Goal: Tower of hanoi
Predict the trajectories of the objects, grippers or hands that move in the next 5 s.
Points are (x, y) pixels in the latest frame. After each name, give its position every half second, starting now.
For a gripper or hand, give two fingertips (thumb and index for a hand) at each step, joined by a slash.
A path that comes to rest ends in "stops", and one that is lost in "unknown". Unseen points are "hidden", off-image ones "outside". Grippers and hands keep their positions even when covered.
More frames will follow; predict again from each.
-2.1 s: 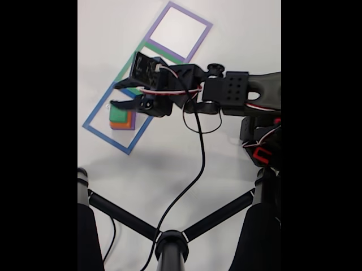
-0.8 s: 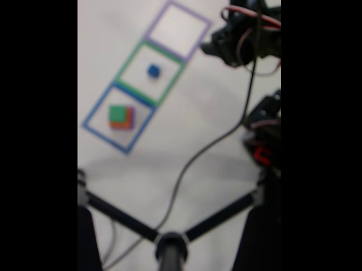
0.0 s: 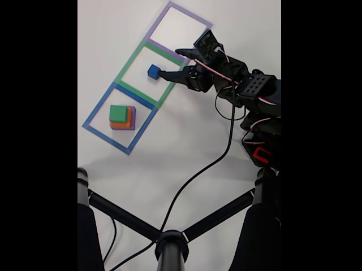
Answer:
small blue cube: (154, 72) (154, 72) (154, 72) (154, 72) (154, 71) (157, 70) (155, 64) (171, 67) (182, 78) (161, 90) (135, 99)
black robot gripper: (175, 51)/(158, 73) (170, 57)/(154, 80) (166, 60)/(149, 82) (160, 64)/(146, 85) (156, 65)/(147, 78) (157, 64)/(150, 75) (156, 57)/(148, 69) (170, 59)/(163, 75) (180, 70)/(174, 88) (158, 82)/(154, 100) (132, 90)/(128, 108)

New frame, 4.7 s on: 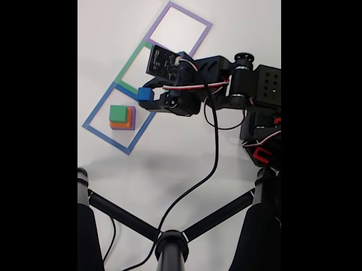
small blue cube: (145, 94) (127, 102) (125, 104) (123, 106) (120, 108) (118, 109) (115, 109) stops
black robot gripper: (143, 86)/(139, 103) (124, 93)/(121, 111) (122, 96)/(119, 112) (119, 98)/(116, 113) (117, 100)/(114, 115) (114, 100)/(111, 116) (111, 100)/(108, 118) (109, 100)/(105, 123) (105, 94)/(101, 114) (126, 85)/(124, 96) (155, 75)/(153, 84)

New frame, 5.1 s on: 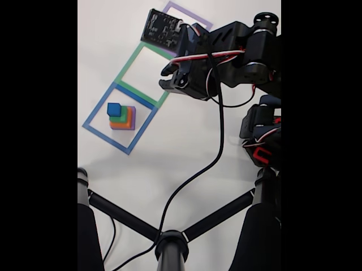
black robot gripper: (161, 73)/(159, 82) (169, 66)/(165, 73) (180, 71)/(176, 74) (193, 74)/(190, 74) (200, 77)/(197, 76) (204, 83)/(202, 82) (209, 90)/(206, 88) stops

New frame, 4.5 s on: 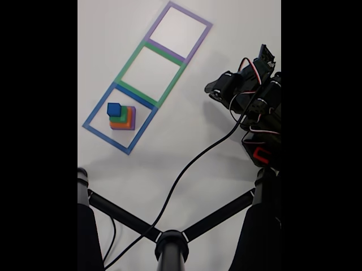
human hand: outside outside outside outside outside outside outside (176, 66)/(126, 52) (137, 113)/(98, 108) (134, 114)/(108, 114) (134, 110)/(109, 110)

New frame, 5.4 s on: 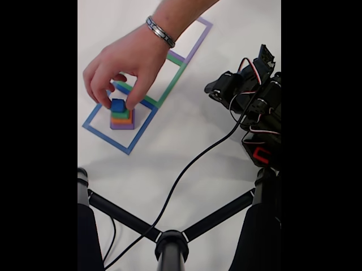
small blue cube: (118, 106) (118, 107) (122, 95) (133, 61) (164, 28) (182, 15) (182, 17) (183, 19) (183, 19) (183, 19) (183, 14)
green block: (120, 110) (120, 111) (124, 98) (134, 66) (165, 34) (182, 22) (183, 24) (183, 26) (183, 26) (183, 26) (183, 21)
orange block: (121, 113) (121, 113) (125, 102) (135, 72) (165, 40) (181, 28) (182, 30) (183, 32) (183, 32) (183, 32) (182, 27)
large purple block: (122, 118) (122, 118) (126, 106) (135, 77) (163, 46) (179, 34) (180, 36) (181, 38) (181, 38) (181, 38) (180, 33)
human hand: (130, 108)/(109, 107) (132, 110)/(102, 107) (141, 101)/(104, 94) (152, 74)/(121, 68) (179, 45)/(153, 37) (194, 36)/(170, 24) (197, 37)/(171, 21) (203, 37)/(173, 16) (204, 36)/(171, 15) (205, 36)/(170, 13) (199, 34)/(171, 16)

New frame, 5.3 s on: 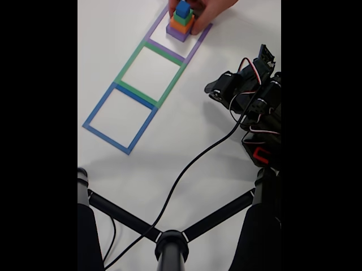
black robot gripper: (207, 91)/(205, 90) (207, 91)/(205, 90) (207, 91)/(205, 90) (207, 91)/(205, 90) (207, 91)/(205, 90) (207, 91)/(205, 90) (207, 91)/(204, 89) (206, 90)/(204, 88) (207, 83)/(205, 81) (211, 59)/(209, 57) (215, 37)/(213, 35)

